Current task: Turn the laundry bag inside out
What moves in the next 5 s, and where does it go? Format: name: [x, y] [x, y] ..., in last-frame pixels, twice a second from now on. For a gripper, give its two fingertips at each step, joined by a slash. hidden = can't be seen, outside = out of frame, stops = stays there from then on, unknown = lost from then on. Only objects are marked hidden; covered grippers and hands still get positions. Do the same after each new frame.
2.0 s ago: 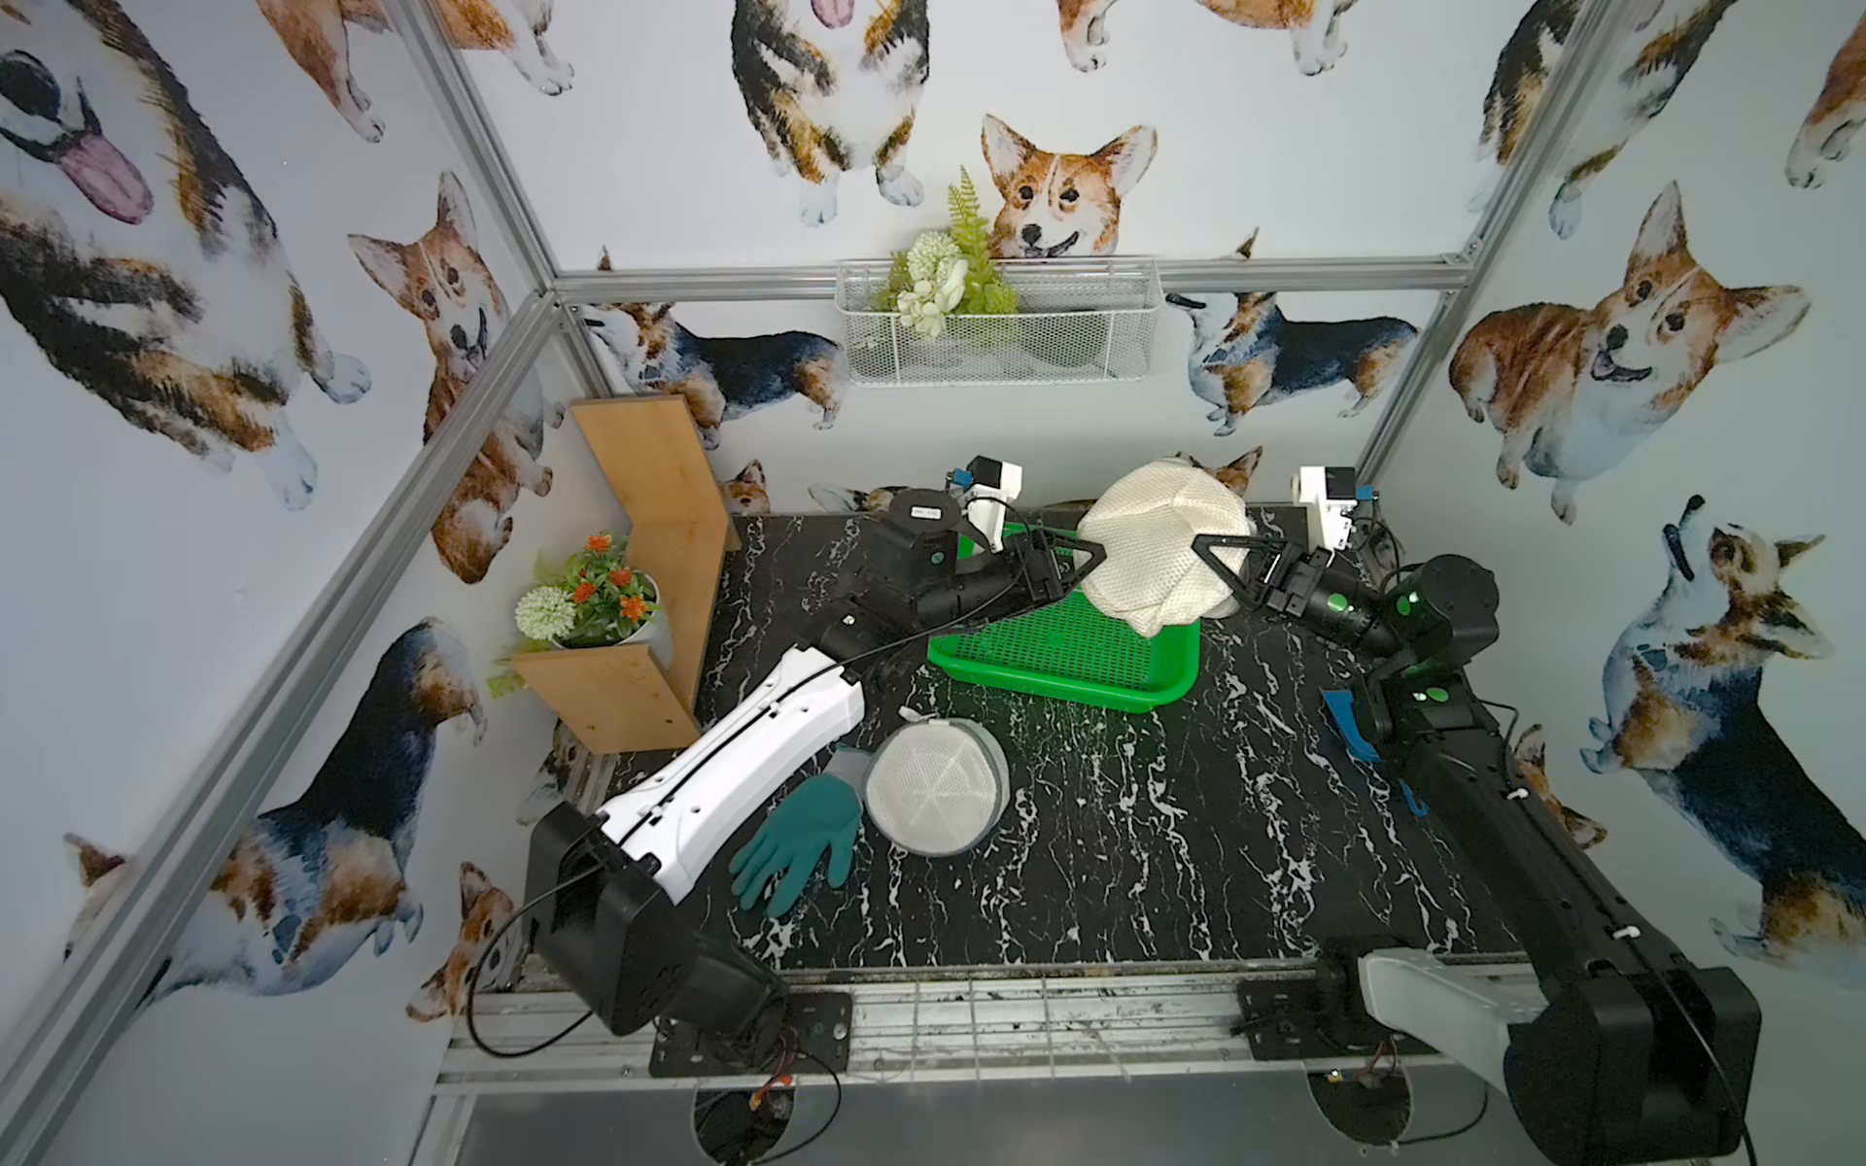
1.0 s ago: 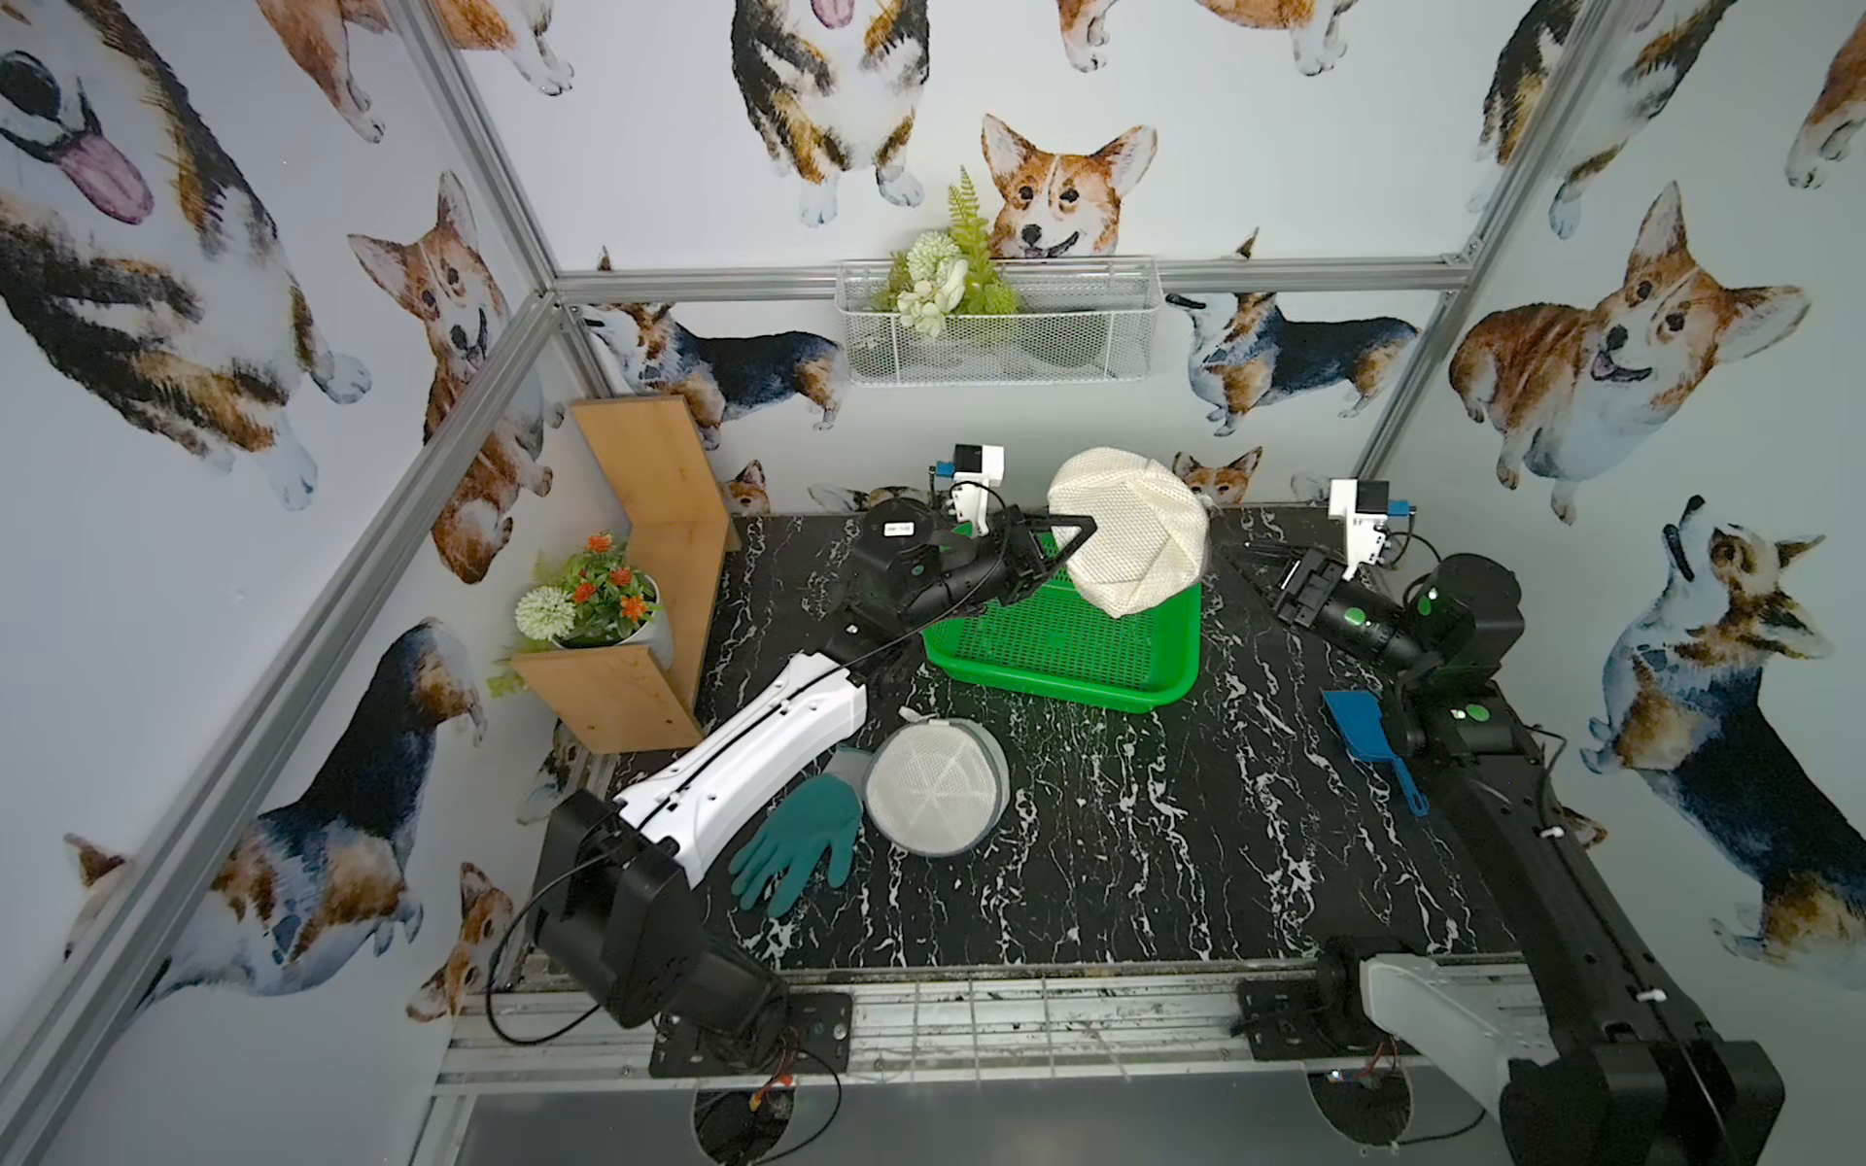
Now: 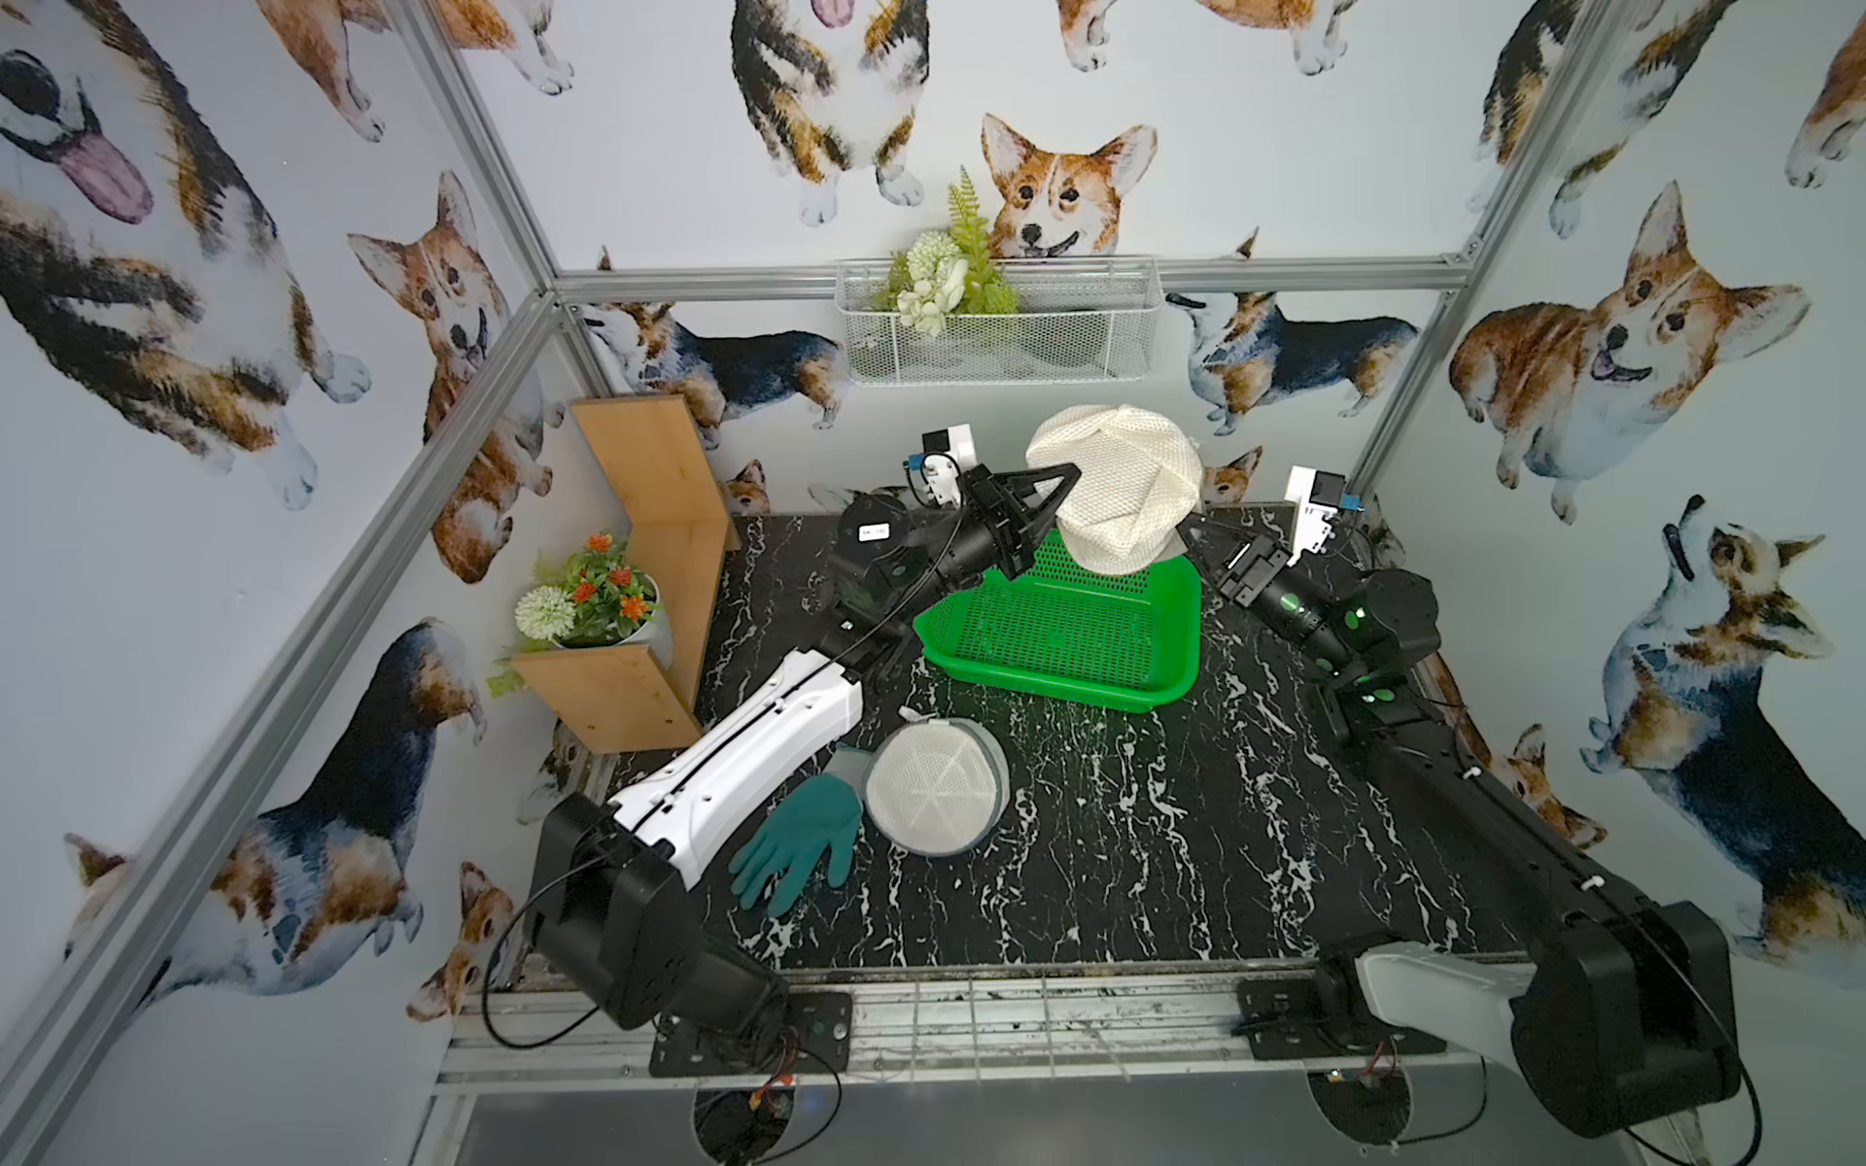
cream mesh laundry bag: [1117, 487] [1125, 478] [1131, 484] [1137, 536] [1152, 475] [1159, 485] [1132, 519] [1123, 567] [1123, 584] [1125, 593] [1114, 613]
left gripper: [1079, 469]/[1076, 481] [1085, 461]/[1082, 472] [1090, 455]/[1088, 466] [1117, 461]/[1114, 472] [1102, 455]/[1099, 466] [1109, 472]/[1107, 483] [1092, 522]/[1087, 533] [1092, 568]/[1086, 578] [1098, 582]/[1092, 591] [1094, 588]/[1089, 596] [1075, 612]/[1069, 621]
right gripper: [1178, 525]/[1181, 539] [1207, 490]/[1201, 510] [1210, 504]/[1207, 516] [1213, 583]/[1207, 595] [1219, 545]/[1198, 566] [1277, 480]/[1242, 541] [1265, 511]/[1244, 560] [1218, 522]/[1198, 561] [1165, 515]/[1131, 560] [1150, 525]/[1175, 599] [1156, 544]/[1171, 570]

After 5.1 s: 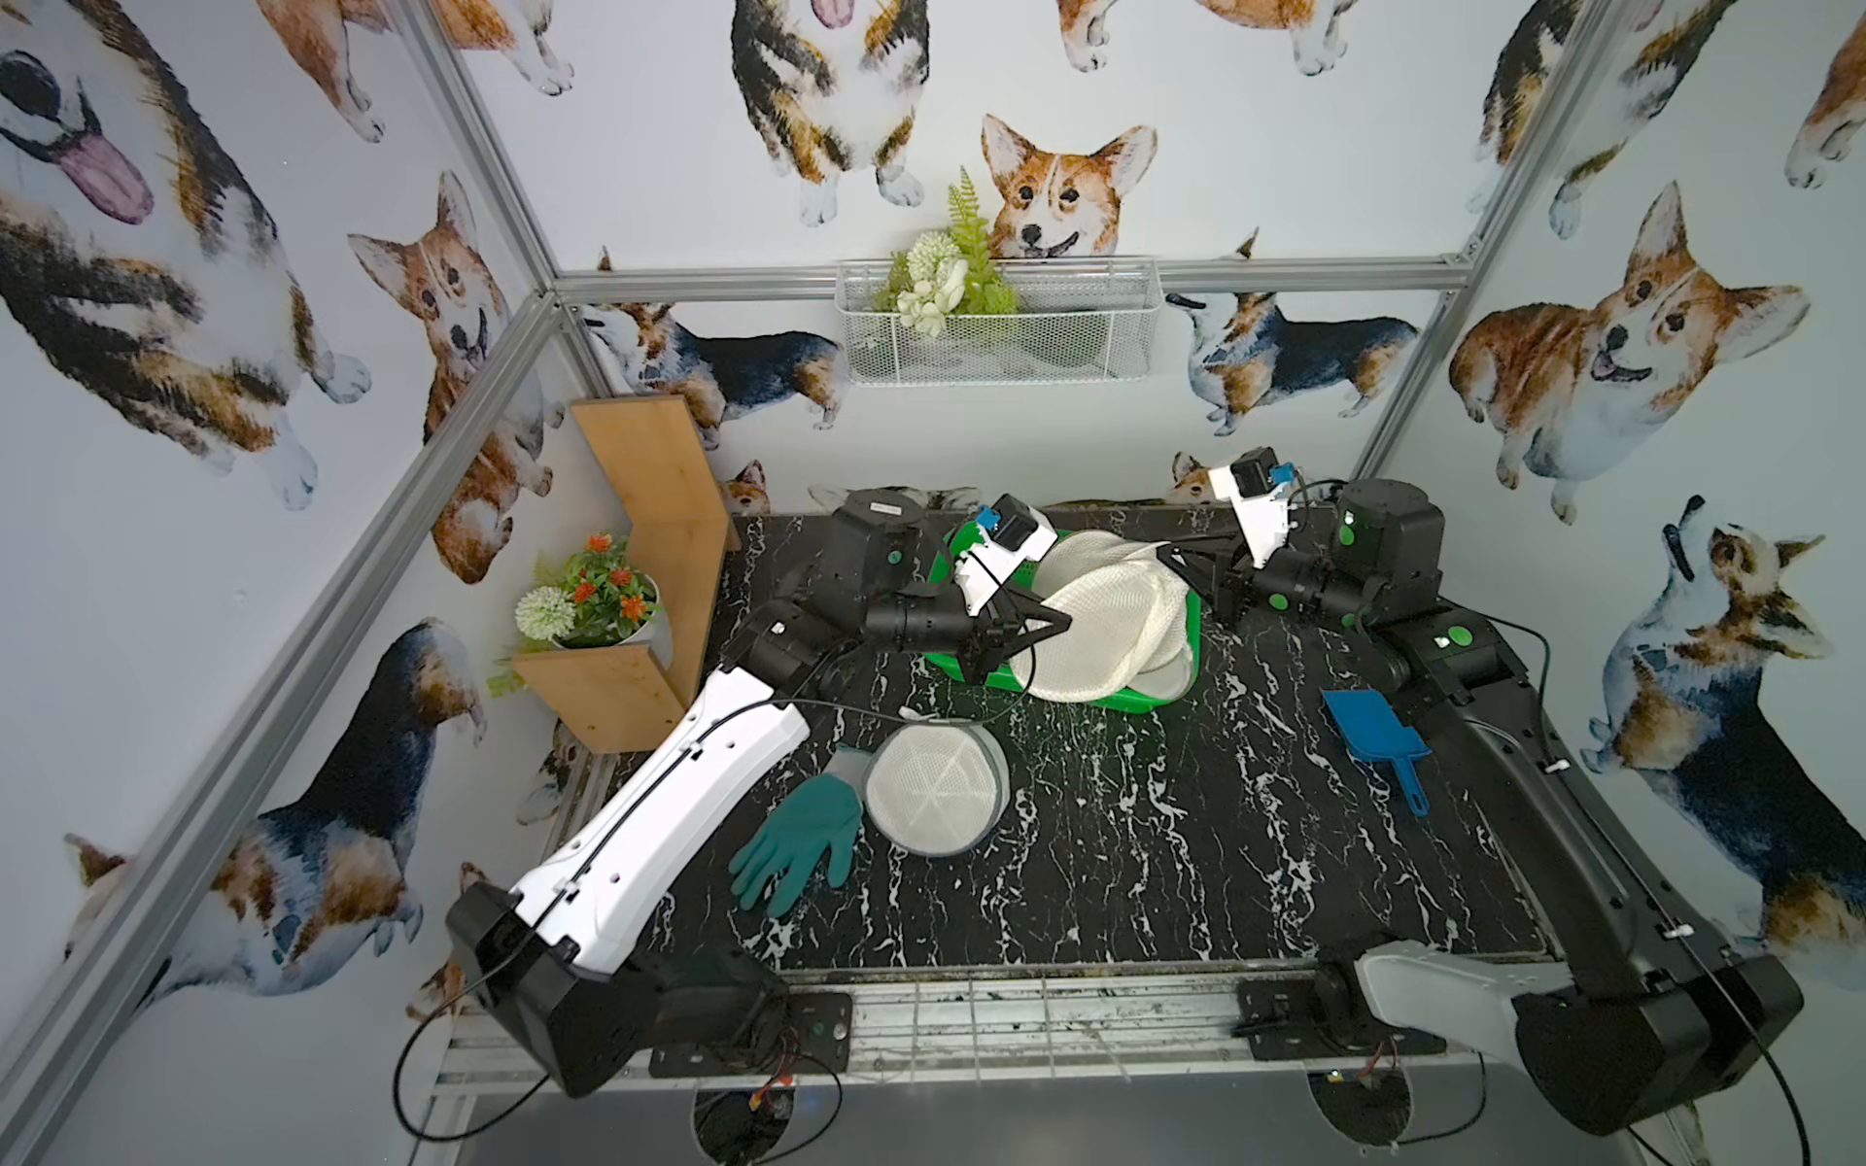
cream mesh laundry bag: [1111, 618] [1134, 586] [1146, 570] [1146, 554] [1138, 545] [1117, 552] [1095, 561] [1128, 533] [1126, 560] [1134, 598] [1174, 591]
left gripper: [1070, 618]/[1064, 627] [1085, 571]/[1079, 583] [1094, 540]/[1088, 552] [1104, 510]/[1099, 521] [1107, 491]/[1105, 503] [1104, 492]/[1102, 504] [1110, 476]/[1109, 487] [1097, 478]/[1095, 489] [1096, 532]/[1091, 544] [1102, 568]/[1096, 580] [1064, 536]/[1091, 553]
right gripper: [1157, 548]/[1166, 560] [1260, 548]/[1224, 583] [1246, 589]/[1222, 624] [1232, 595]/[1213, 627] [1232, 584]/[1202, 619] [1212, 590]/[1184, 619] [1159, 601]/[1147, 613] [1208, 590]/[1164, 618] [1226, 583]/[1188, 610] [1181, 557]/[1195, 583] [1205, 536]/[1213, 552]

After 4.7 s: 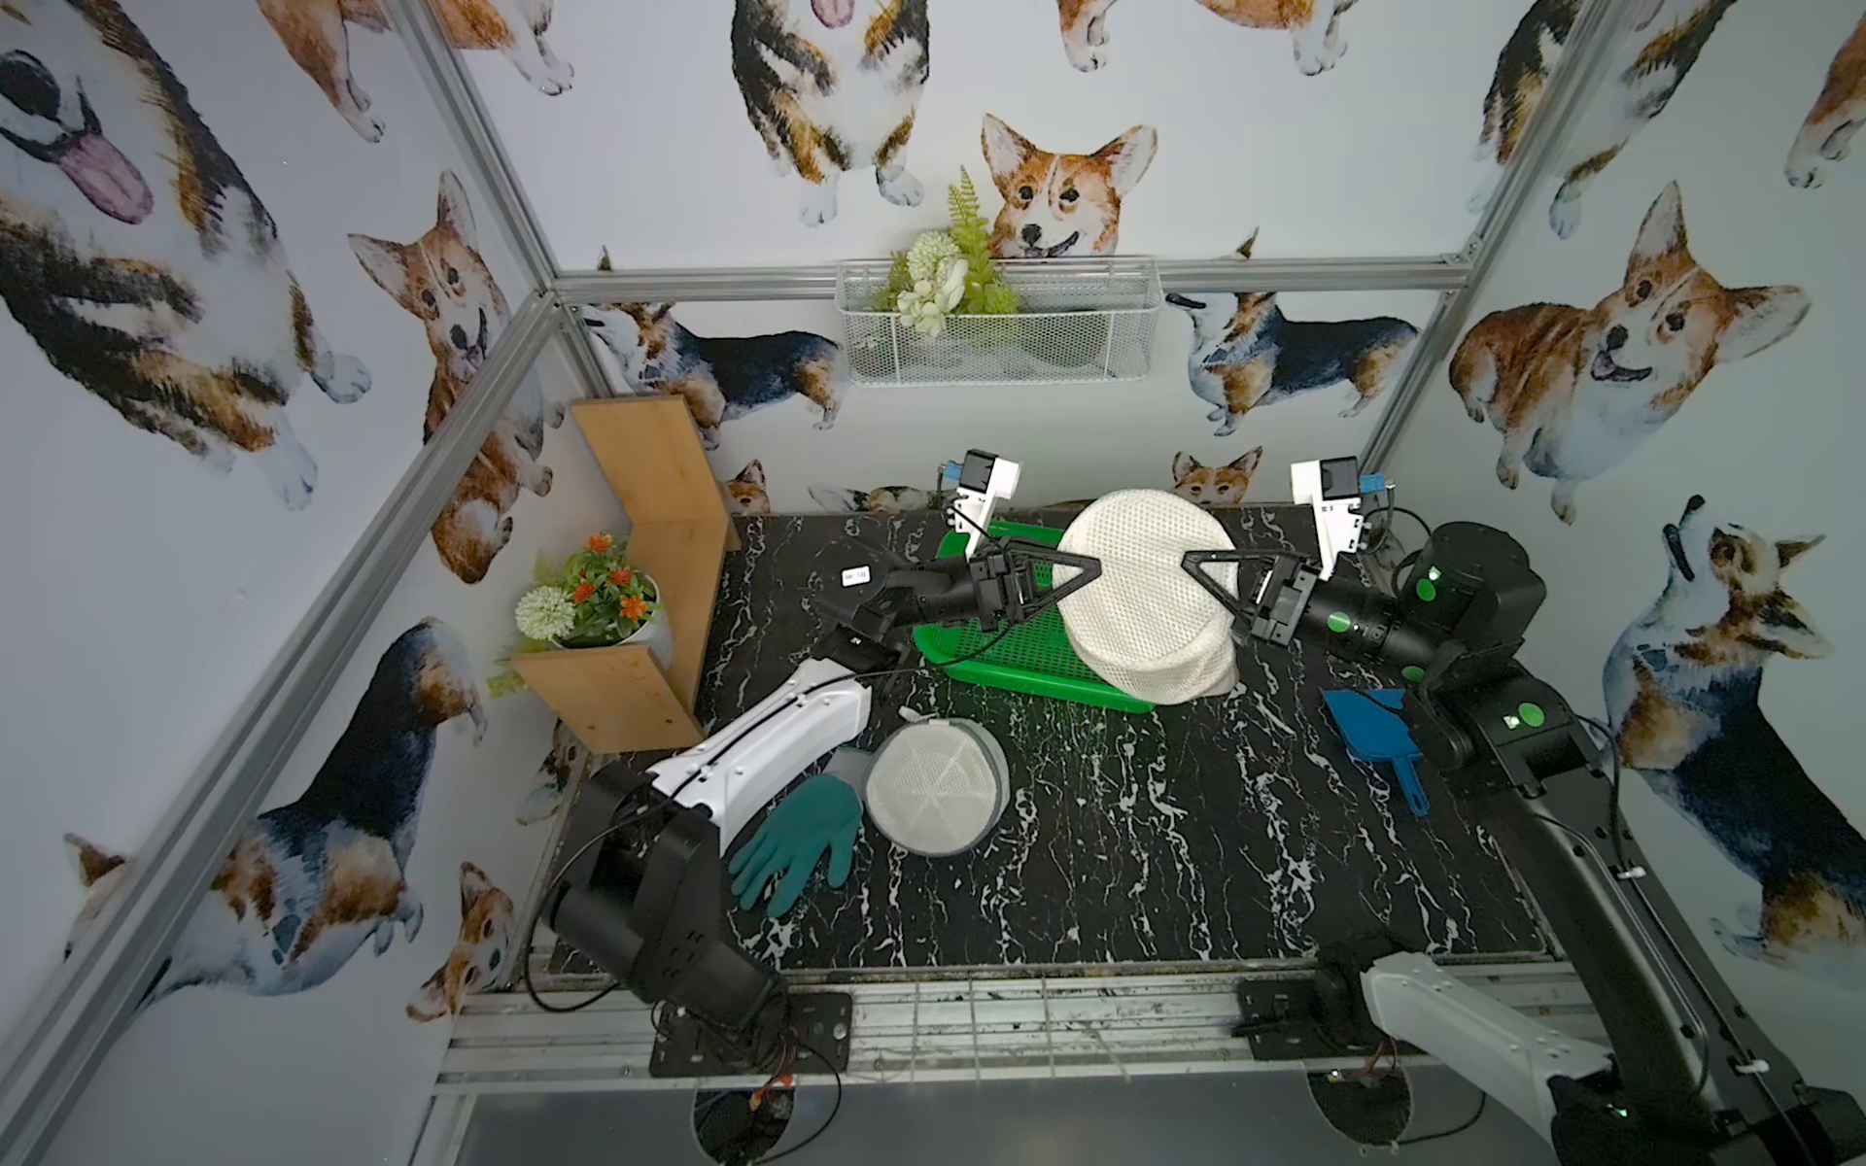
cream mesh laundry bag: [1146, 598] [1193, 586] [1155, 580] [1155, 575] [1141, 565] [1097, 526] [1097, 546] [1098, 555] [1125, 592] [1195, 678] [1177, 671]
left gripper: [1102, 563]/[1096, 574] [1038, 519]/[1088, 539] [1096, 528]/[1172, 595] [1130, 526]/[1176, 584] [1124, 511]/[1145, 549] [1058, 467]/[1057, 481] [1056, 474]/[1050, 483] [1060, 483]/[1054, 492] [1024, 497]/[1032, 508] [979, 543]/[1030, 556] [1063, 592]/[1108, 626]
right gripper: [1181, 557]/[1193, 574] [1222, 522]/[1227, 536] [1175, 507]/[1184, 522] [1180, 495]/[1187, 510] [1208, 472]/[1207, 488] [1263, 547]/[1223, 573] [1246, 607]/[1226, 660] [1204, 583]/[1204, 619] [1182, 566]/[1187, 582] [1195, 592]/[1192, 604] [1193, 594]/[1189, 605]

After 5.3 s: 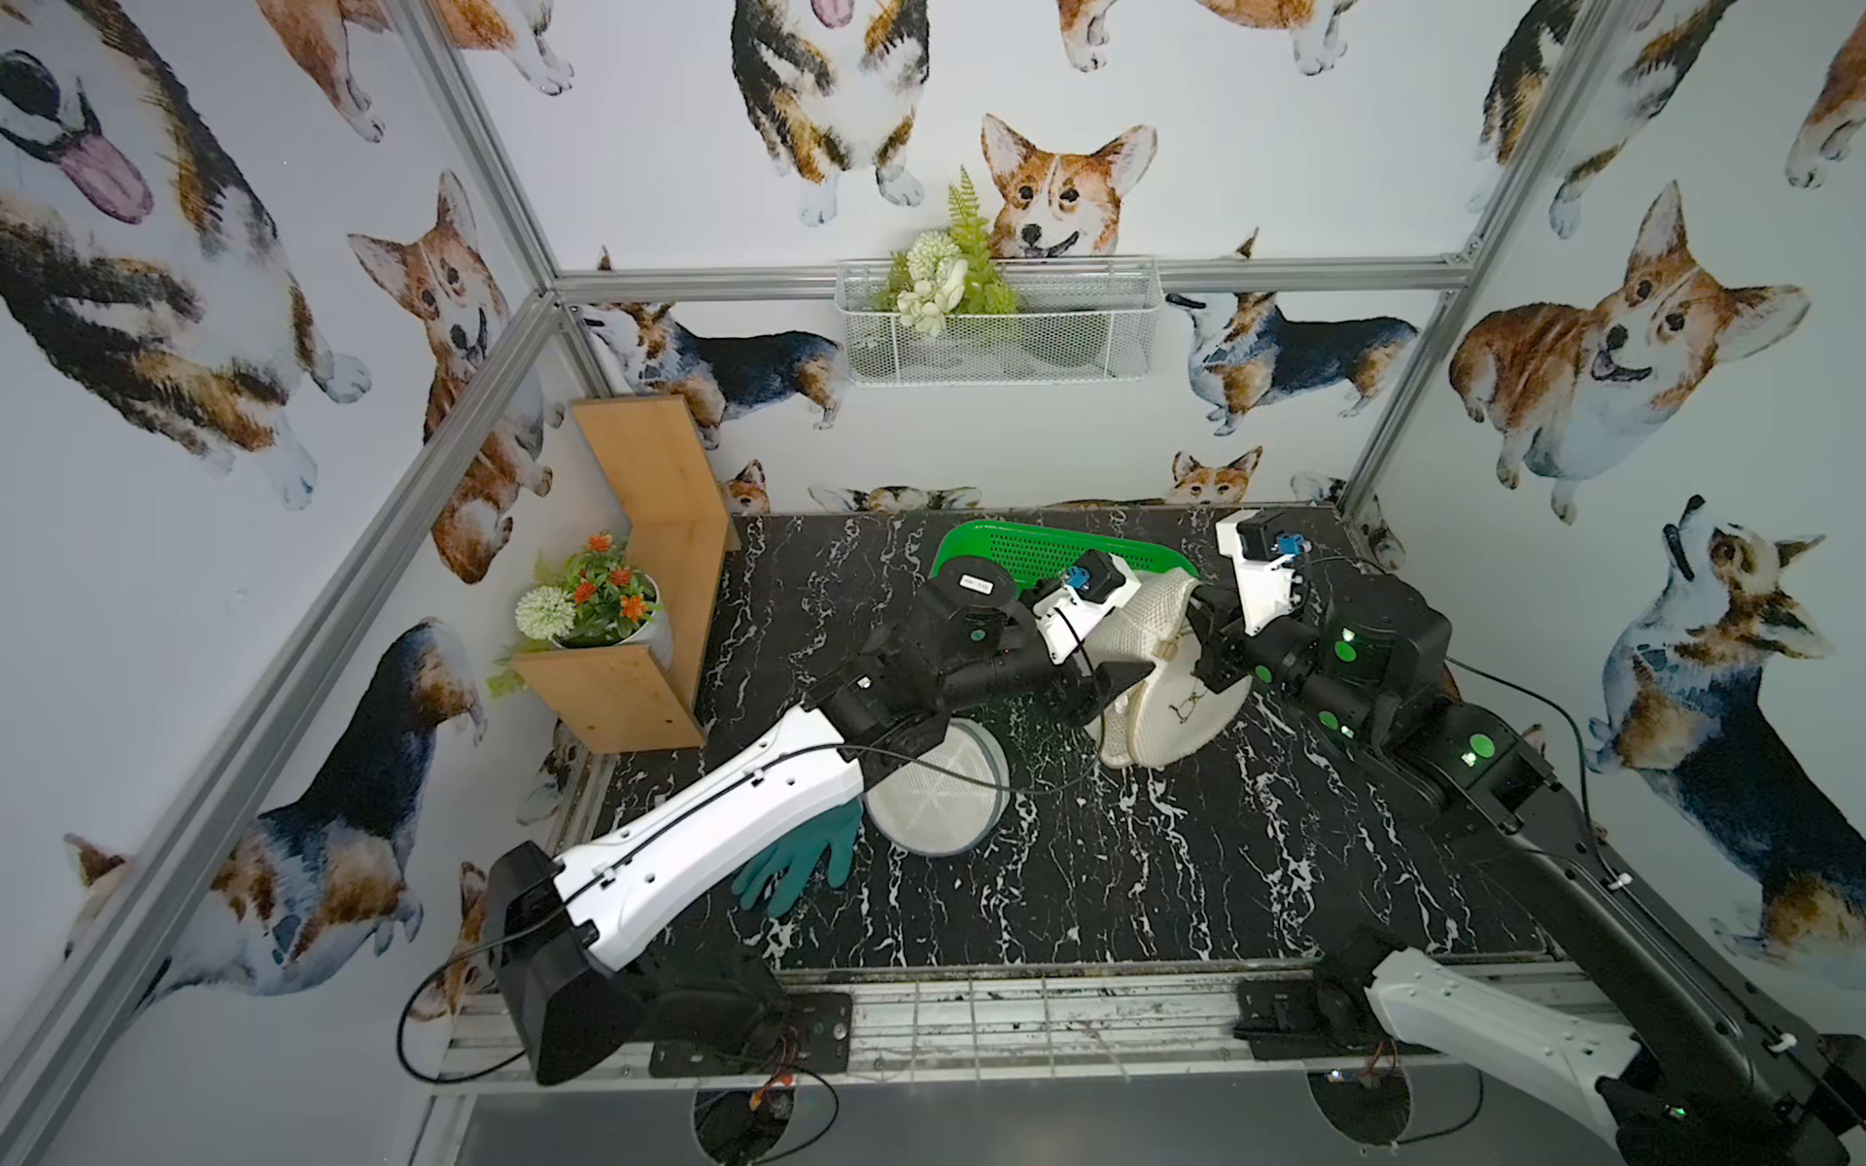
cream mesh laundry bag: [1166, 668] [1149, 646] [1136, 625] [1129, 620] [1130, 636] [1118, 628] [1117, 627] [1117, 622] [1121, 621] [1123, 627] [1125, 639]
left gripper: [1114, 621]/[1155, 668] [1118, 620]/[1151, 655] [1122, 619]/[1143, 641] [1123, 625]/[1135, 635] [1118, 626]/[1128, 635] [1114, 606]/[1123, 615] [1119, 601]/[1128, 610] [1117, 598]/[1126, 607] [1121, 595]/[1130, 604] [1121, 602]/[1130, 611] [1117, 618]/[1126, 626]
right gripper: [1193, 595]/[1187, 606] [1193, 585]/[1186, 599] [1193, 574]/[1185, 592] [1192, 574]/[1183, 593] [1183, 590]/[1169, 607] [1171, 586]/[1149, 609] [1154, 573]/[1126, 604] [1154, 561]/[1125, 586] [1167, 562]/[1137, 583] [1164, 570]/[1126, 599] [1159, 586]/[1128, 607]

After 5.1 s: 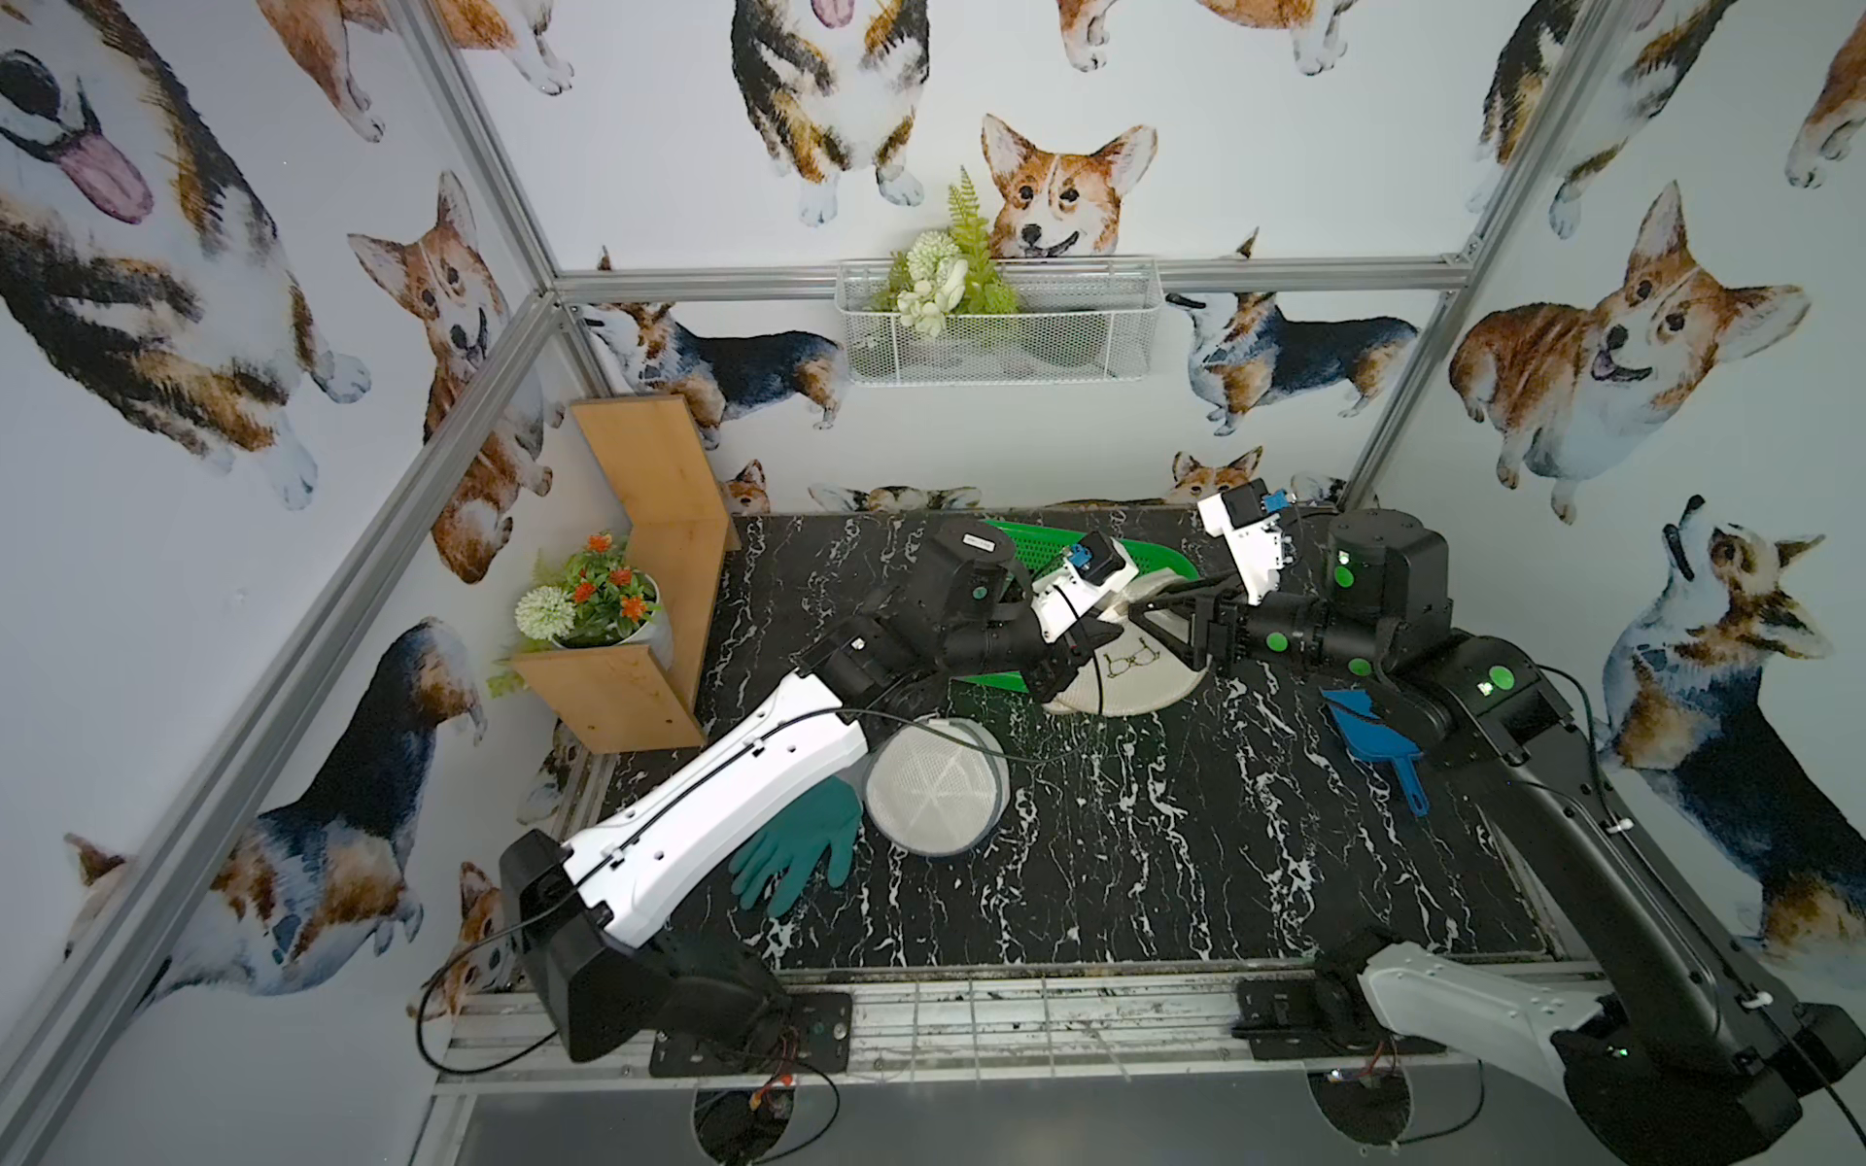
cream mesh laundry bag: [1125, 641] [1125, 644] [1125, 647] [1122, 633] [1125, 628] [1184, 641] [1220, 655] [1142, 663] [1144, 666] [1161, 655] [1179, 645]
left gripper: [1117, 621]/[1125, 630] [1114, 624]/[1123, 633] [1114, 624]/[1123, 633] [1101, 615]/[1110, 623] [1105, 615]/[1112, 624] [1096, 625]/[1111, 640] [1097, 626]/[1121, 647] [1157, 600]/[1181, 621] [1153, 609]/[1167, 624] [1144, 611]/[1156, 624] [1135, 612]/[1144, 624]
right gripper: [1157, 589]/[1128, 609] [1160, 589]/[1137, 606] [1155, 598]/[1146, 606] [1189, 592]/[1184, 603] [1222, 573]/[1217, 593] [1222, 566]/[1223, 583] [1208, 569]/[1215, 581] [1177, 583]/[1174, 595] [1179, 582]/[1176, 594] [1211, 575]/[1210, 589] [1244, 568]/[1243, 585]

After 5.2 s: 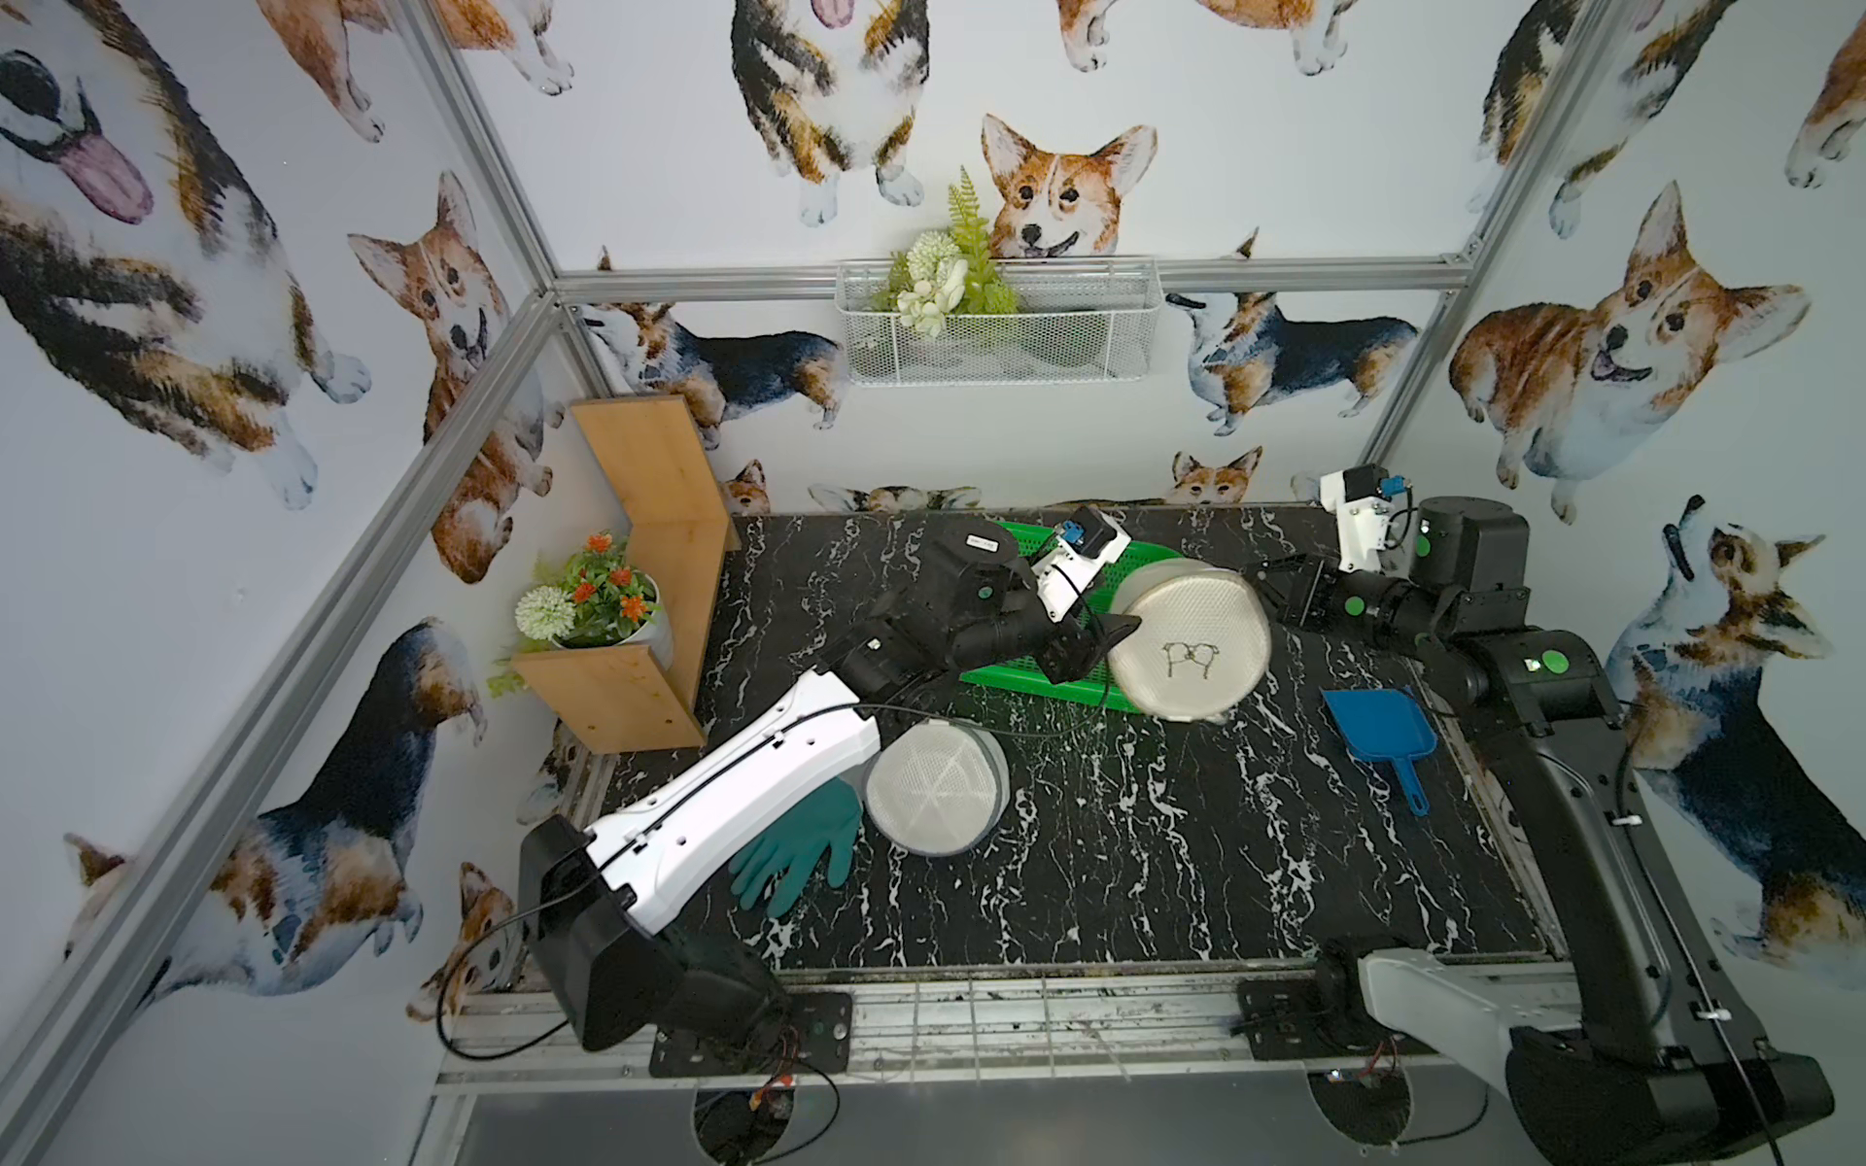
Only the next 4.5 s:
cream mesh laundry bag: [1187, 641] [1176, 662] [1165, 683] [1153, 668] [1140, 630] [1152, 664] [1155, 670] [1128, 638] [1134, 647] [1143, 650]
right gripper: [1257, 566]/[1257, 583] [1218, 578]/[1215, 593] [1179, 590]/[1174, 602] [1190, 595]/[1185, 606] [1233, 595]/[1230, 606] [1190, 585]/[1187, 597] [1163, 592]/[1157, 603] [1198, 577]/[1195, 589] [1216, 586]/[1213, 598] [1227, 580]/[1224, 595]

